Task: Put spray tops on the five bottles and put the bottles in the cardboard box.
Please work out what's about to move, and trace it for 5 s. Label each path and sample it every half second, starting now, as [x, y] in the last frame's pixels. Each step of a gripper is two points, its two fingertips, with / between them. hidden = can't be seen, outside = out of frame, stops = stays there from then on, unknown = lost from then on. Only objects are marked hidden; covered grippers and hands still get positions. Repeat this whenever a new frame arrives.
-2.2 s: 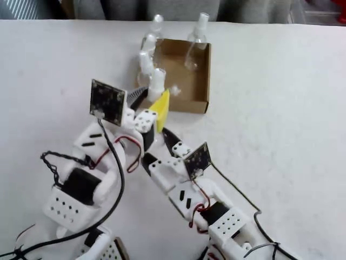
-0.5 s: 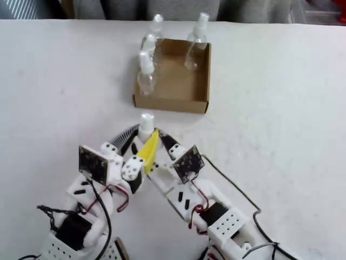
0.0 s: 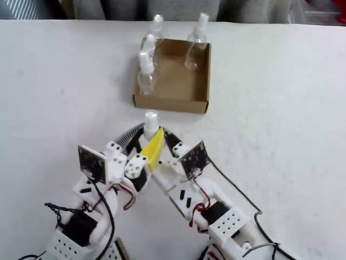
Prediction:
clear spray bottle: [151, 135] [154, 133] [157, 132] [157, 132] [158, 131] [166, 126] [183, 112] [198, 96] [198, 77] [202, 53] [199, 55]
left gripper: [145, 123]/[162, 127] [147, 122]/[164, 126] [149, 125]/[174, 133] [145, 124]/[177, 135] [135, 114]/[158, 123] [114, 118]/[117, 118] [104, 130]/[106, 131] [99, 138]/[102, 139] [107, 147]/[110, 148] stops
right gripper: [137, 141]/[162, 127] [139, 139]/[164, 126] [142, 137]/[165, 125] [141, 135]/[165, 125] [141, 135]/[166, 124] [148, 129]/[174, 120] [164, 112]/[193, 107] [180, 88]/[213, 90] [178, 68]/[214, 70] [185, 49]/[213, 48] [184, 51]/[209, 50]

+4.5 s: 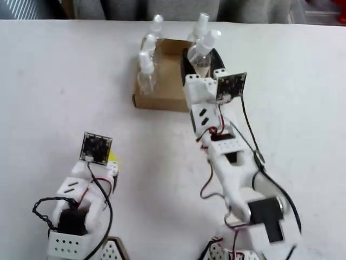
clear spray bottle: [202, 53] [199, 55] [196, 57] [195, 58] [194, 59] [197, 62] [197, 65] stops
right gripper: [185, 49]/[213, 48] [184, 51]/[209, 50] [183, 53]/[205, 51] [182, 53]/[204, 51] [181, 54]/[204, 52] [183, 57]/[208, 54] [180, 60]/[210, 56] [186, 54]/[217, 52] [192, 54]/[227, 53] [218, 69]/[251, 69] [241, 90]/[248, 90]

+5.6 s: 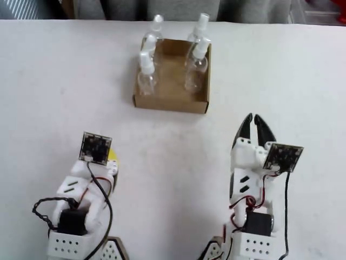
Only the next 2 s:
left gripper: [107, 147]/[110, 148] [107, 147]/[110, 148] [109, 159]/[111, 160] [109, 168]/[112, 169] [110, 172]/[112, 173]
right gripper: [251, 113]/[256, 114] [238, 161]/[243, 163] [233, 183]/[237, 184] stops

